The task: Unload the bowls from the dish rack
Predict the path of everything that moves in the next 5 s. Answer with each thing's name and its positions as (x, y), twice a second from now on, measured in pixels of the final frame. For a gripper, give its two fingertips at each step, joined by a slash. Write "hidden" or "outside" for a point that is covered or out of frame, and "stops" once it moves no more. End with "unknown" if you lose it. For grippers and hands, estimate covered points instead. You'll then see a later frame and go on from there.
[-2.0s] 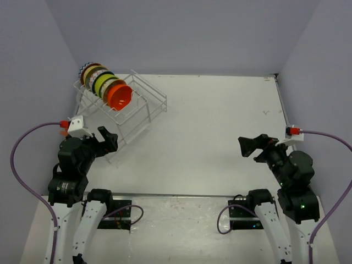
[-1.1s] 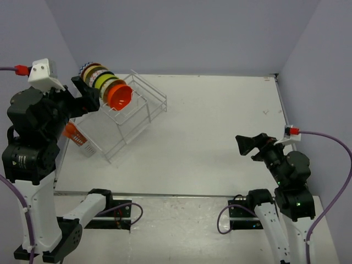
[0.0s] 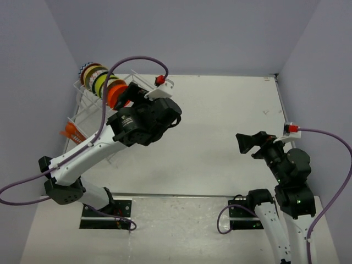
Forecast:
orange bowl: (119, 97) (119, 97) (119, 97) (119, 97) (119, 97) (119, 96) (118, 94) (120, 92) (123, 92) (137, 94) (173, 104)
robot's left gripper: (120, 95)/(142, 105) (110, 93)/(126, 100) (114, 93)/(125, 98) (112, 91)/(121, 95) (110, 91)/(117, 93) (110, 91)/(111, 92) (110, 91)/(110, 91) (113, 89)/(113, 89) (113, 89)/(113, 89) (124, 87)/(124, 88) (163, 102)/(163, 102)
robot's right gripper: (238, 133)/(255, 136) (235, 134)/(252, 135) (235, 135)/(252, 135) (234, 135)/(251, 135) (234, 135)/(251, 135) (234, 134)/(251, 135) (234, 134)/(251, 134) (234, 133)/(251, 134) (233, 132)/(250, 132) (230, 129)/(245, 129) (194, 112)/(208, 109)

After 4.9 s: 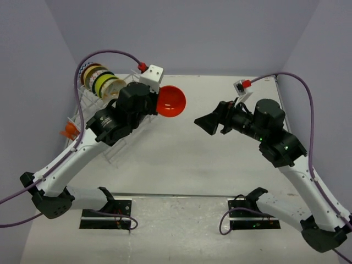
orange bowl: (171, 101) (185, 114) (194, 110) (199, 115) (202, 116) stops
robot's left gripper: (156, 96)/(156, 96) (174, 109)/(174, 109) (157, 103)/(179, 108) (108, 90)/(135, 88) (100, 89)/(126, 88) (93, 89)/(118, 94) (100, 84)/(116, 90) (104, 84)/(113, 87) (106, 84)/(110, 86) (106, 86)/(107, 86) (105, 84)/(105, 84)
robot's right gripper: (196, 119)/(209, 115) (194, 115)/(203, 113) (207, 107)/(208, 107) (208, 117)/(209, 117) (205, 121)/(217, 123) (210, 108)/(229, 108) (208, 134)/(225, 131) (210, 135)/(225, 130) stops

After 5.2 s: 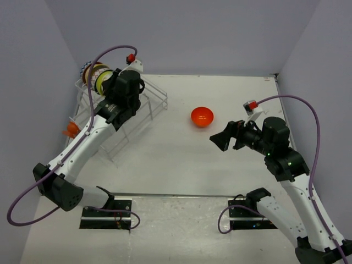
cream bowl with flower pattern: (114, 86) (116, 85) (118, 87) (122, 87) (156, 92) (181, 108) (187, 113) (193, 121) (196, 124) (198, 127) (198, 129)
robot's left gripper: (104, 82)/(104, 83) (108, 83)/(108, 83) (109, 84)/(109, 84) (110, 85)/(111, 85) (142, 86)/(142, 86) (169, 110)/(169, 110) (174, 113)/(174, 113) (182, 121)/(182, 121) (185, 124)/(185, 124) (187, 127)/(187, 127) (188, 129)/(188, 129)
robot's right gripper: (211, 137)/(226, 131) (211, 136)/(226, 130) (210, 136)/(225, 131) (210, 136)/(225, 131) (209, 134)/(220, 127) (219, 125)/(234, 121) (218, 128)/(232, 123) (212, 127)/(229, 123) (214, 131)/(231, 127) (216, 131)/(234, 130) (209, 131)/(222, 129)

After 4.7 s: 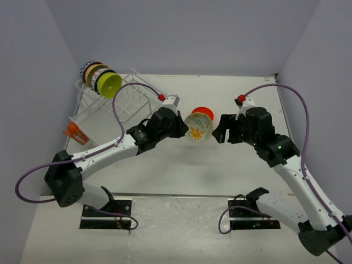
cream bowl with flower pattern: (198, 128) (199, 130) (200, 129) (199, 126) (198, 124) (198, 123) (202, 121) (207, 115) (207, 106) (223, 109) (236, 112)
robot's left gripper: (187, 128)/(188, 128) (189, 131)/(189, 131) (190, 129)/(190, 129) (188, 125)/(188, 125) (187, 124)/(187, 124) (185, 123)/(189, 123) (182, 119)/(195, 120) (159, 107)/(180, 108) (112, 105)/(137, 101) (96, 108)/(122, 104) (100, 100)/(127, 97)
robot's right gripper: (213, 133)/(229, 131) (210, 128)/(218, 128) (212, 127)/(213, 127) (211, 123)/(211, 123) (210, 122)/(211, 122) (210, 121)/(210, 121) (213, 119)/(214, 119) (219, 115)/(220, 115) (217, 108)/(217, 108) (217, 120)/(217, 120) (245, 118)/(245, 118)

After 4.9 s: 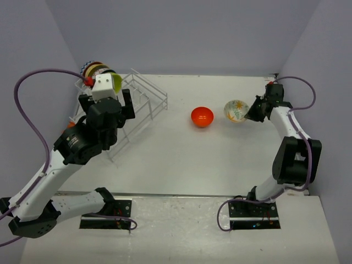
cream bowl with flower pattern: (237, 111) (235, 116) (234, 118) (234, 118) (234, 118) (234, 118) (234, 118) (234, 118) (234, 118) hidden hidden
lime green bowl: (109, 85) hidden hidden (109, 85) hidden hidden (111, 83) (113, 83) (138, 84) (161, 93) (178, 100)
robot's left gripper: (100, 104)/(126, 101) (99, 91)/(125, 88) (89, 78)/(115, 79) (100, 73)/(116, 79) (97, 77)/(108, 81) (98, 82)/(103, 83) (100, 83)/(101, 83) (101, 80)/(102, 80) (118, 77)/(118, 77) (157, 97)/(157, 97) (162, 97)/(167, 99)
robot's right gripper: (245, 117)/(246, 117) (239, 118)/(246, 123) (243, 98)/(259, 107) (240, 103)/(257, 110) (238, 104)/(254, 110) (236, 104)/(253, 110) (235, 104)/(252, 110) (234, 104)/(250, 110) (208, 105)/(221, 106) (178, 90)/(196, 89) (183, 100)/(186, 99)

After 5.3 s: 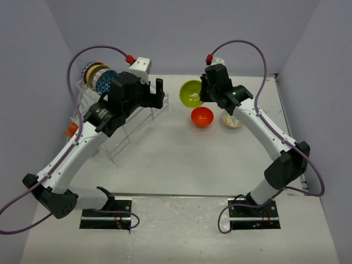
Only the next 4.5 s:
lime green bowl: (193, 94) (202, 110) (201, 114) (201, 116) stops
robot's left gripper: (142, 89)/(164, 94) (119, 93)/(143, 96) (118, 97)/(142, 101) (119, 97)/(142, 102) (118, 98)/(142, 103) (106, 93)/(131, 95) (84, 73)/(108, 77) (90, 72)/(108, 76) (94, 74)/(105, 77) (95, 74)/(97, 75)
robot's right gripper: (201, 94)/(204, 94) (210, 112)/(212, 112) (207, 117)/(210, 118) (207, 116)/(212, 117) (209, 116)/(212, 116) (207, 112)/(219, 114) (218, 103)/(232, 104) (217, 106)/(232, 106) (215, 108)/(229, 107) (213, 110)/(227, 108)

